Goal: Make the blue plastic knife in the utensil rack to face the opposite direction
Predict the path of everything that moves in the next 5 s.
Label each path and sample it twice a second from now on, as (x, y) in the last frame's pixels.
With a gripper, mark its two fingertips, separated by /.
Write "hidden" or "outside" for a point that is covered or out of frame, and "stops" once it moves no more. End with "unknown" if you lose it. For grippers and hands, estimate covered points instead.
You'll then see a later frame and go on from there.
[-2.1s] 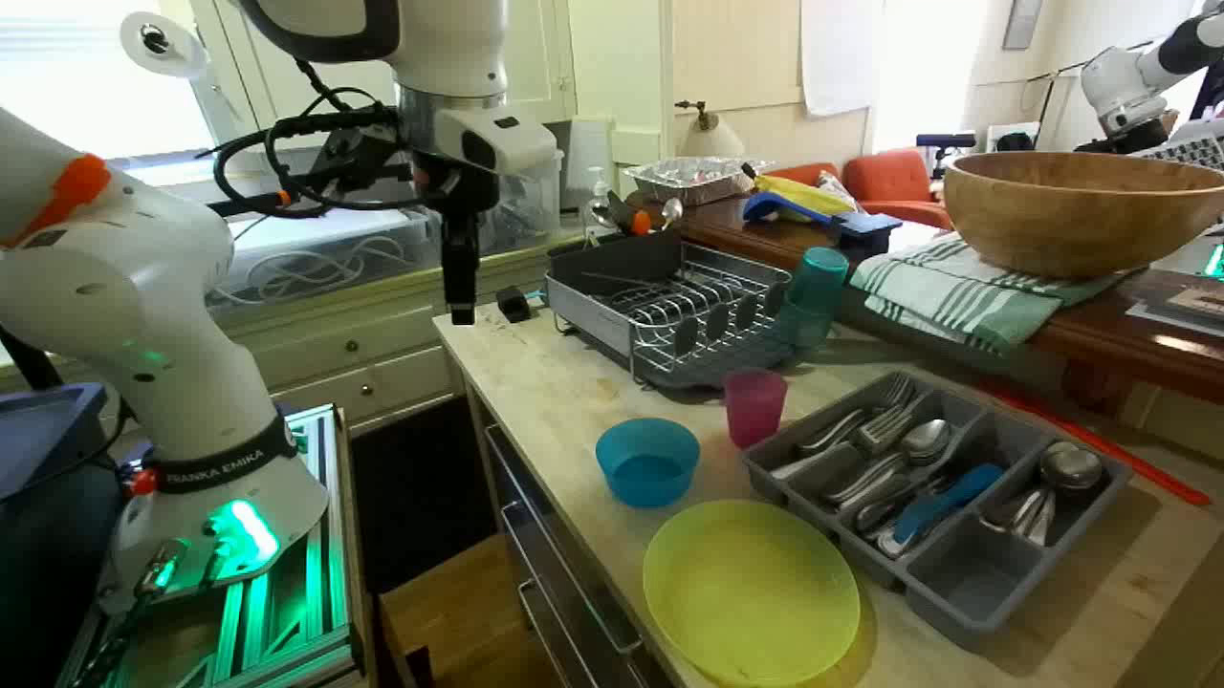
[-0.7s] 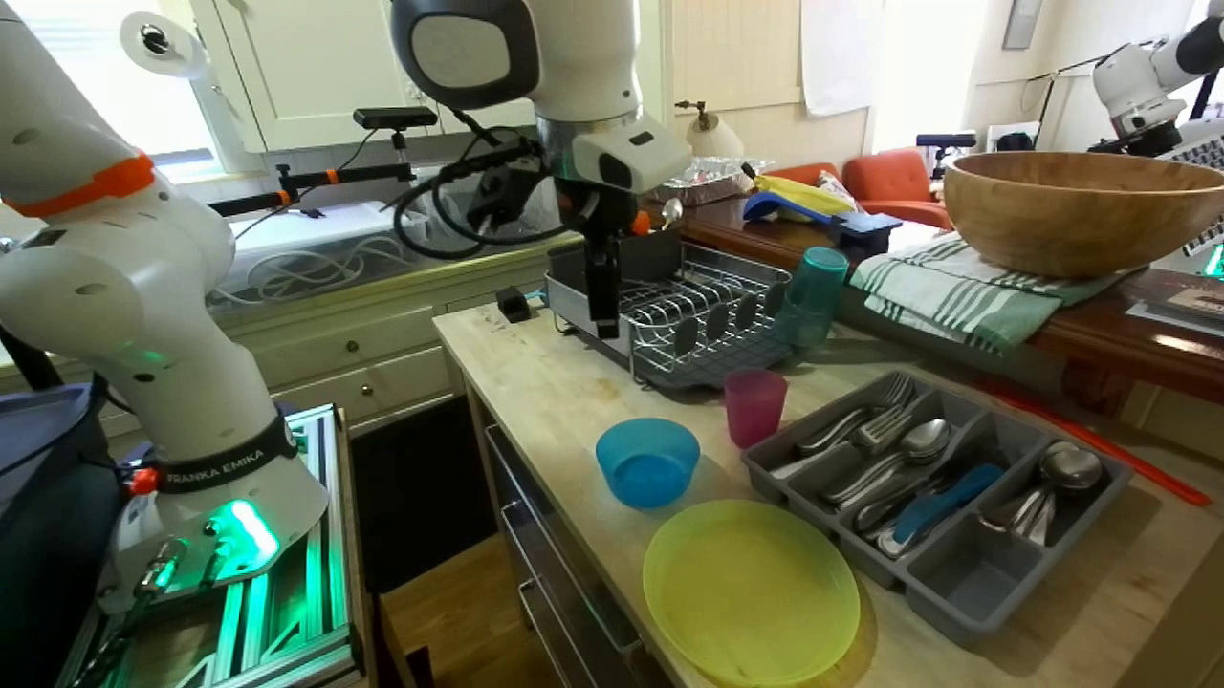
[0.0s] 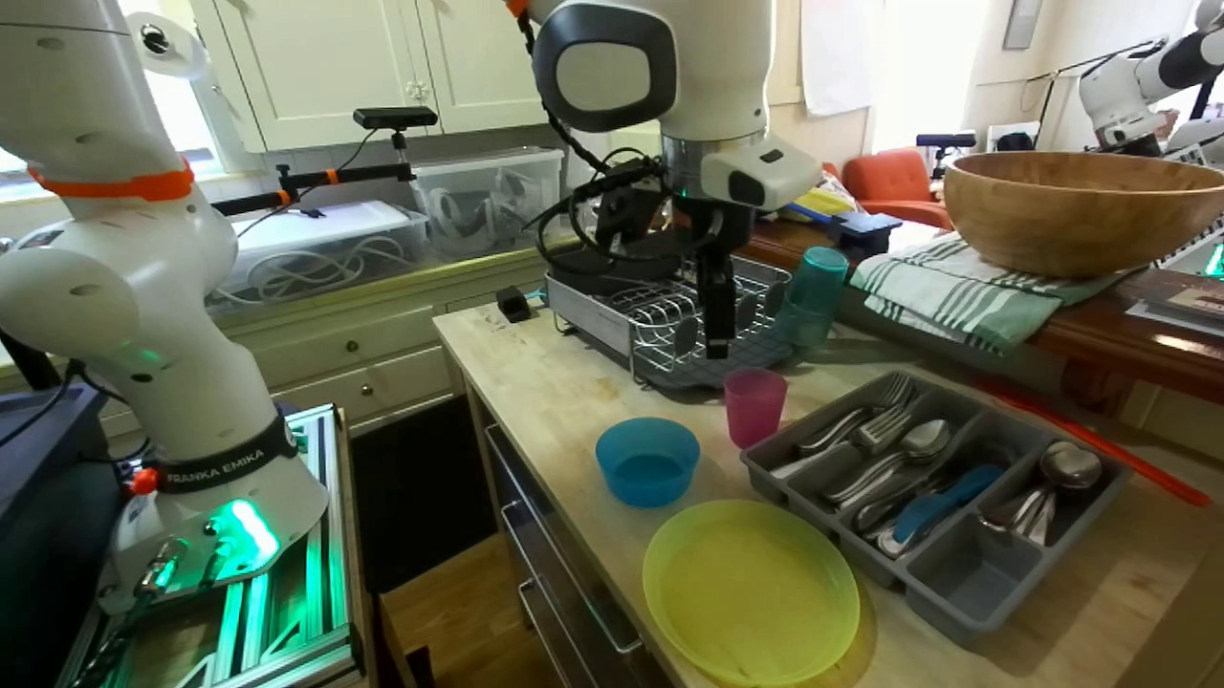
gripper: (714, 357)/(707, 309) (769, 374)/(761, 323) (771, 370)/(763, 320) (798, 365)/(791, 316) (833, 376)/(821, 328) (888, 396)/(857, 346) (900, 406)/(862, 355) (900, 405)/(862, 354) (931, 409)/(876, 359) (960, 454)/(891, 401) (970, 491)/(897, 435)

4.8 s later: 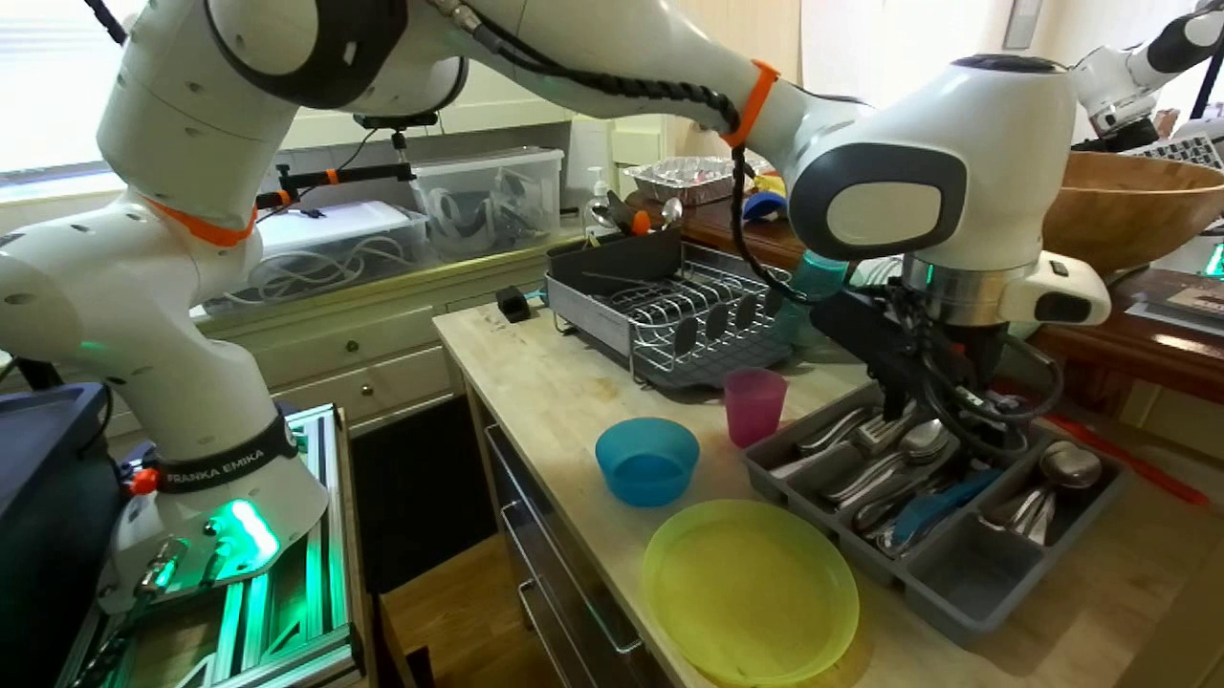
gripper: (965, 480)/(894, 425) (972, 501)/(899, 444) (957, 498)/(888, 442) (951, 498)/(884, 442) (945, 502)/(880, 446) (940, 507)/(880, 449) (941, 510)/(881, 452) (941, 512)/(880, 454) (937, 506)/(881, 448) (926, 490)/(875, 435) (958, 470)/(901, 416)

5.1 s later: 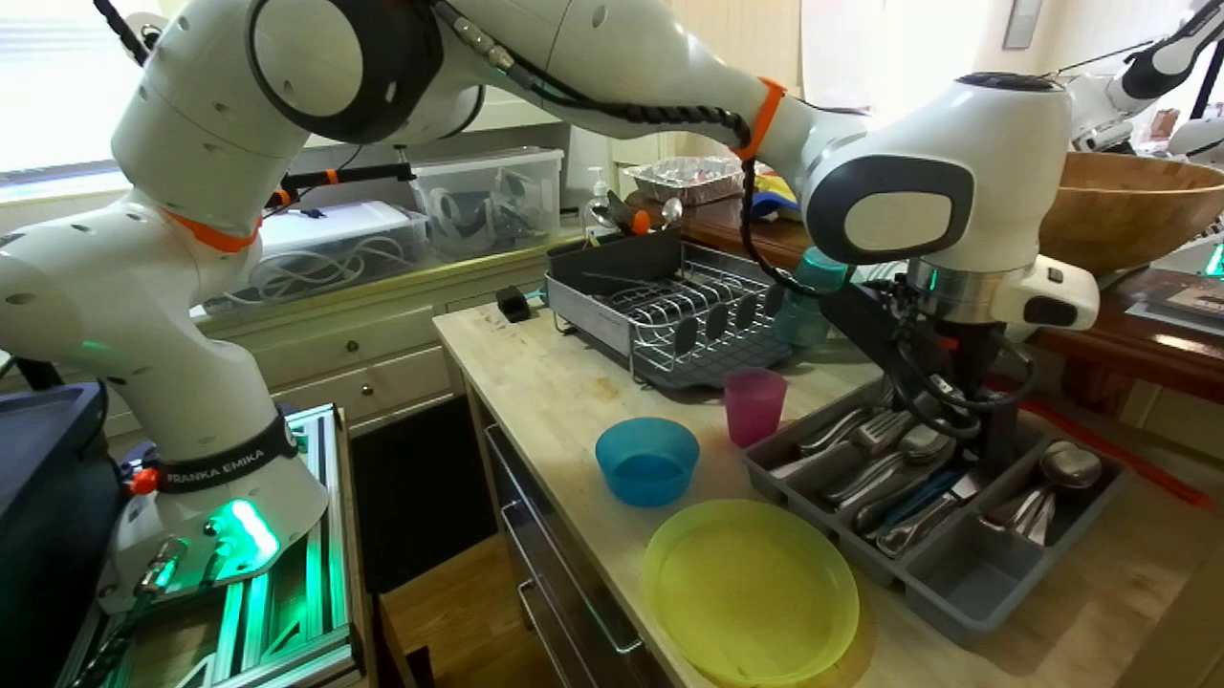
gripper: (959, 470)/(902, 416) (952, 479)/(898, 424) (942, 492)/(896, 442) (942, 499)/(893, 444) (938, 498)/(889, 442) (931, 498)/(885, 445) (926, 501)/(888, 455) (918, 503)/(888, 465) (917, 502)/(889, 464) (918, 493)/(896, 463) (918, 484)/(904, 467)

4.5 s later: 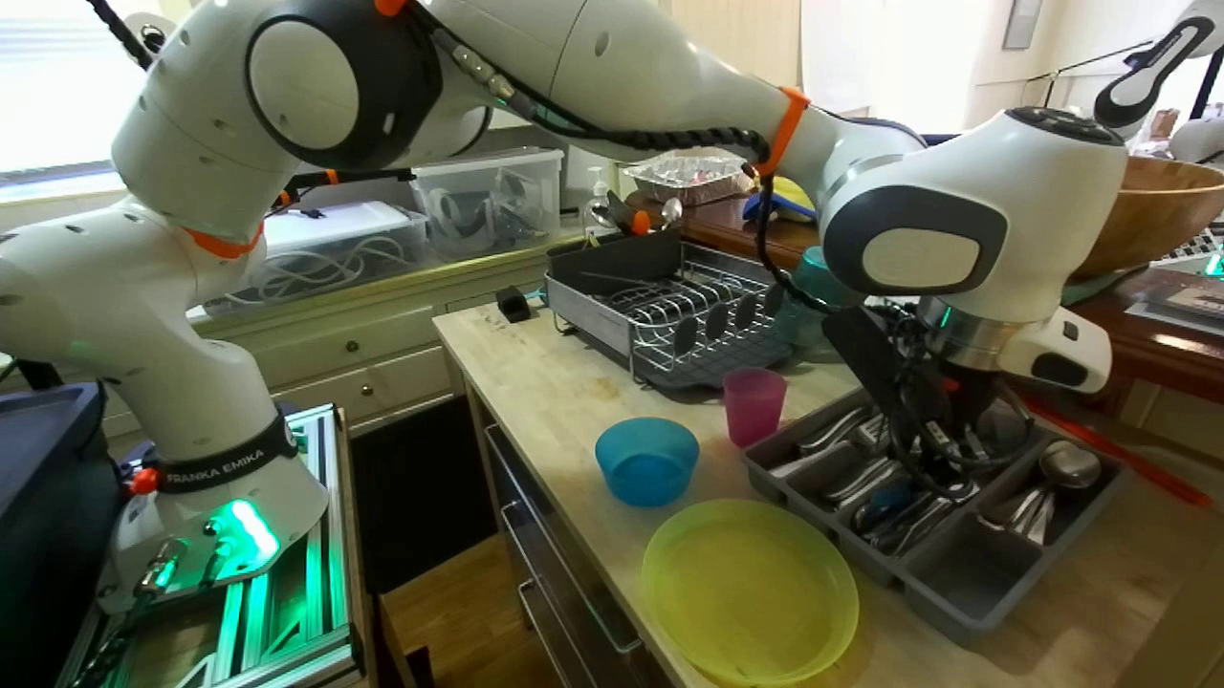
blue plastic knife: (914, 489) (916, 484) (917, 479) (915, 468) (901, 438) (892, 408) (899, 401) (896, 407) (880, 434) stops
gripper: (918, 492)/(896, 462) (918, 484)/(905, 467) (922, 475)/(917, 469) (921, 473)/(916, 467) (893, 443)/(889, 437) (894, 416)/(890, 411) (908, 411)/(903, 405) (899, 414)/(893, 408) (885, 446)/(879, 440) (884, 442)/(878, 436) (893, 438)/(886, 432)

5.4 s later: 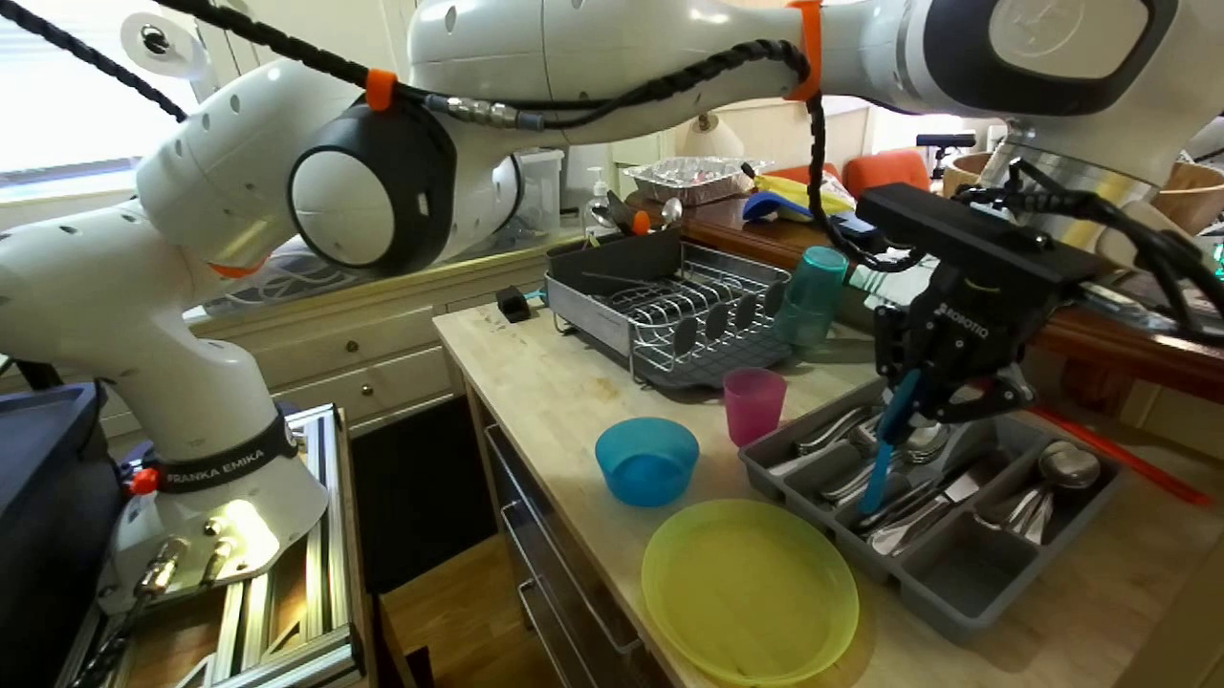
blue plastic knife: (891, 438) (882, 450) (883, 455) (895, 449) (905, 444) (911, 444) (930, 471) (974, 560) stops
gripper: (893, 446)/(886, 440) (885, 456)/(878, 450) (886, 463)/(879, 457) (899, 457)/(893, 451) (919, 448)/(912, 443) (924, 447)/(919, 443) (963, 473)/(935, 453) (1007, 511)/(935, 460) (1034, 485)/(958, 430) (1080, 474)/(1022, 417) (1024, 501)/(1001, 441)

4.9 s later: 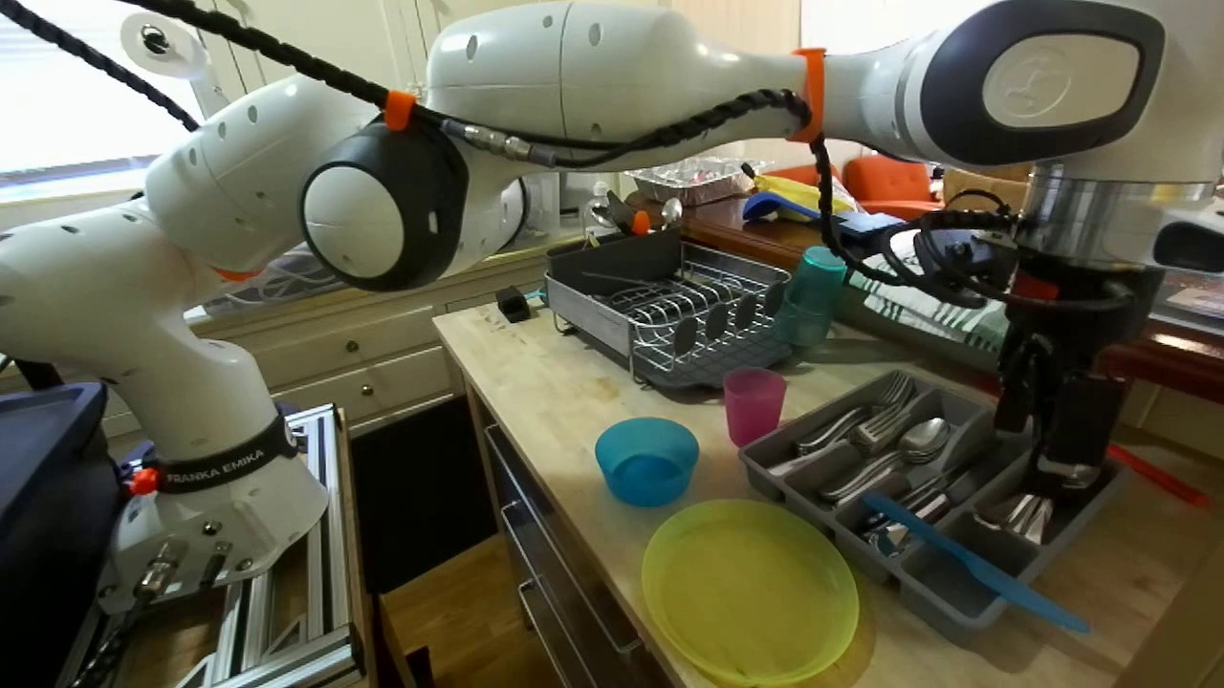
blue plastic knife: (977, 566) (977, 566) (977, 566) (977, 566) (977, 566) (977, 566) (974, 554) (975, 550) (978, 523) (956, 486) (934, 474)
gripper: (1043, 498)/(1011, 438) (1000, 519)/(991, 452) (991, 541)/(986, 471) (986, 547)/(982, 477) (972, 575)/(971, 503) (960, 593)/(960, 522) (958, 571)/(959, 541) (954, 567)/(954, 555) (974, 545)/(970, 532) (965, 501)/(955, 489) (938, 474)/(925, 465)

